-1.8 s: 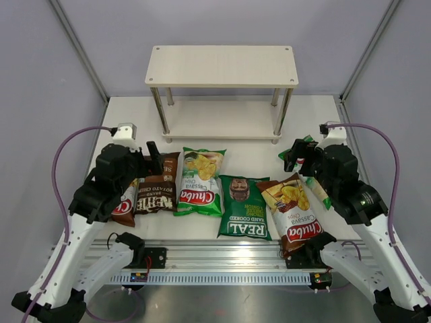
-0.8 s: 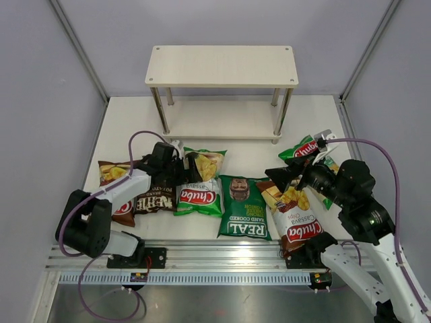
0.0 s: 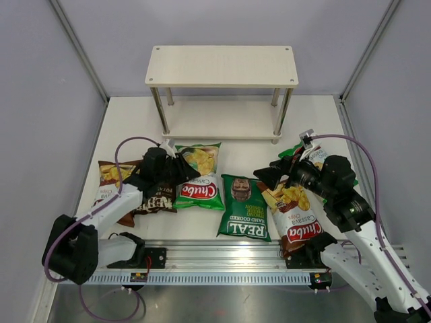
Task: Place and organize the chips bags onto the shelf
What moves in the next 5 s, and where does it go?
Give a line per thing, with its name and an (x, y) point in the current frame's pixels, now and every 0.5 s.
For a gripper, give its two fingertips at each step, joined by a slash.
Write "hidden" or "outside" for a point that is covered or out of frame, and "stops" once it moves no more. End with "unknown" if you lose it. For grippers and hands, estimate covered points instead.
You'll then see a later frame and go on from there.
green Chuba cassava chips bag: (199, 176) (193, 156) (185, 138) (182, 135) (180, 131) (178, 126) (193, 82) (187, 64) (179, 54) (174, 53) (173, 54)
robot's left gripper: (195, 176)/(199, 174) (188, 159)/(191, 157) (179, 145)/(182, 143) (169, 140)/(170, 137) (174, 137)/(175, 133) (164, 139)/(174, 129) (116, 146)/(139, 136) (109, 169)/(135, 161) stops
robot's right gripper: (255, 171)/(269, 164) (239, 168)/(248, 170) (213, 185)/(215, 179) (195, 174)/(200, 166) (186, 159)/(192, 153) (187, 154)/(189, 152) (197, 114)/(199, 114) (181, 71)/(183, 75) (172, 68)/(175, 74) (167, 67)/(171, 74) (165, 64)/(174, 81)

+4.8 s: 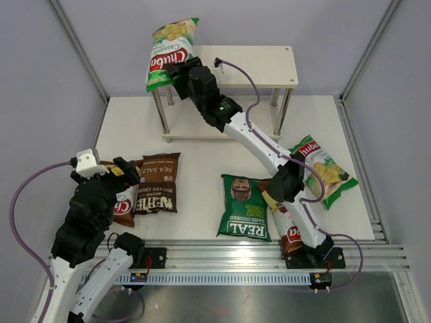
robot's left gripper: (106, 169)/(132, 161) (105, 169)/(132, 161) (105, 169)/(131, 161) (105, 169)/(131, 161) (105, 169)/(131, 161) (106, 169)/(133, 161) (123, 165)/(148, 159) (189, 170)/(206, 166) (216, 196)/(232, 195) (232, 209)/(243, 207) (232, 204)/(233, 203)
robot's right gripper: (166, 66)/(173, 80) (169, 66)/(180, 87) (168, 78)/(175, 90) (161, 70)/(165, 81) (161, 77)/(170, 94) (160, 73)/(172, 92) (199, 106)/(215, 117) (250, 153)/(271, 155) (260, 180)/(279, 176) (254, 183)/(273, 179) (254, 184)/(273, 180)

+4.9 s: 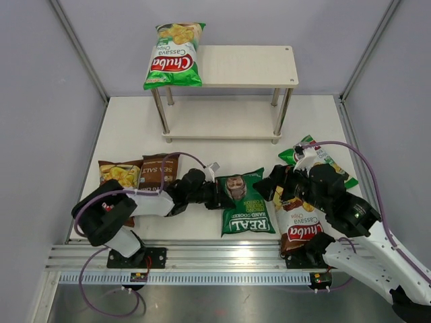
dark green REAL chips bag: (244, 203) (227, 188) (212, 166) (206, 147) (215, 140) (217, 133) (232, 112) (253, 64) (242, 51) (233, 53) (228, 53)
robot's left gripper: (234, 205)/(235, 205) (222, 193)/(223, 193) (205, 174)/(206, 174) (194, 159)/(194, 160) (206, 153)/(206, 153) (209, 151)/(210, 151) (169, 138)/(184, 139) (116, 156)/(145, 154) (113, 167)/(142, 166) (109, 168)/(138, 166) (109, 168)/(138, 166)
robot's right gripper: (254, 184)/(273, 180) (260, 179)/(280, 178) (248, 189)/(261, 185) (237, 196)/(239, 185) (227, 178)/(227, 167) (232, 156)/(232, 150) (239, 134)/(241, 133) (254, 72)/(255, 77) (239, 62)/(242, 68) (232, 59)/(236, 68) (227, 61)/(231, 68)

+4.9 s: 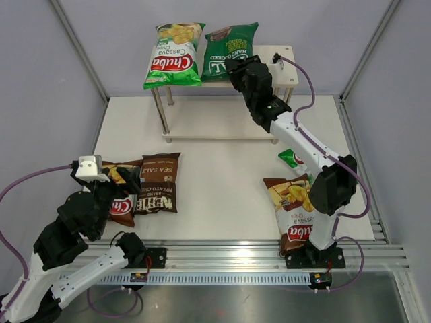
robot's left gripper: (109, 168)/(138, 166) (109, 168)/(138, 166) (109, 168)/(138, 166) (111, 167)/(140, 166) (112, 167)/(140, 165) (114, 166)/(143, 165) (142, 164)/(167, 164) (193, 169)/(212, 170) (230, 169)/(248, 167) (259, 160)/(275, 157) (272, 157)/(287, 153)
robot's right gripper: (228, 61)/(231, 68) (223, 58)/(230, 72) (224, 60)/(235, 77) (235, 68)/(244, 81) (234, 71)/(238, 77) (238, 64)/(249, 80) (273, 80)/(295, 93) (303, 139)/(325, 151) (309, 150)/(327, 165) (321, 153)/(340, 165) (309, 161)/(327, 168)

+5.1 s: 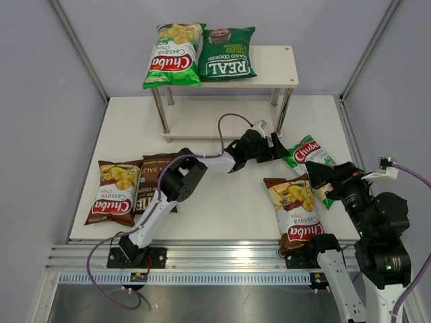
green Chuba cassava chips bag: (318, 171) (317, 170) (306, 163) (285, 149) (269, 143) (251, 133) (239, 135) (235, 137) (236, 134) (236, 124) (239, 119)
brown Chuba cassava chips bag: (295, 214) (294, 214) (289, 215) (284, 215) (281, 215) stops
robot's left gripper: (274, 157)/(289, 153) (287, 155)/(291, 154) (276, 158)/(276, 158) (272, 141)/(272, 141) (262, 134)/(262, 134) (241, 123)/(241, 123) (218, 120)/(218, 120) (216, 123)/(216, 123) (209, 133)/(208, 133) (204, 110)/(211, 135) (210, 96)/(225, 110)
robot's right gripper: (308, 161)/(325, 168) (307, 162)/(324, 169) (309, 163)/(327, 169) (307, 164)/(326, 171) (297, 161)/(314, 170) (281, 157)/(282, 165) (283, 142)/(267, 155) (268, 152)/(245, 164) (265, 151)/(255, 155) (266, 142)/(263, 143) (260, 135)/(259, 136)

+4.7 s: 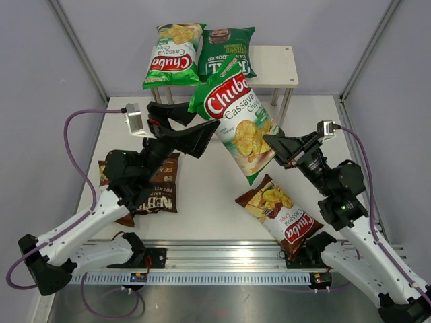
green Chuba cassava chips bag: (236, 119) (242, 119) (244, 119) (242, 120) (250, 122) (251, 119) (273, 82) (303, 47) (298, 49) (285, 53) (278, 52)
robot's left gripper: (206, 102)/(219, 120) (213, 94)/(226, 108) (221, 105)/(222, 105) (217, 109)/(217, 109) (224, 108)/(224, 108) (223, 93)/(223, 101) (185, 109)/(197, 110) (152, 127)/(175, 131) (134, 154)/(160, 160) (140, 155)/(165, 161) (140, 156)/(166, 163)
robot's right gripper: (264, 136)/(262, 138) (262, 141)/(260, 140) (265, 149)/(264, 145) (260, 155)/(259, 147) (262, 159)/(255, 150) (263, 153)/(261, 150) (267, 116)/(269, 115) (312, 59)/(313, 67) (299, 58)/(299, 67) (282, 62)/(283, 71) (276, 60)/(278, 69)

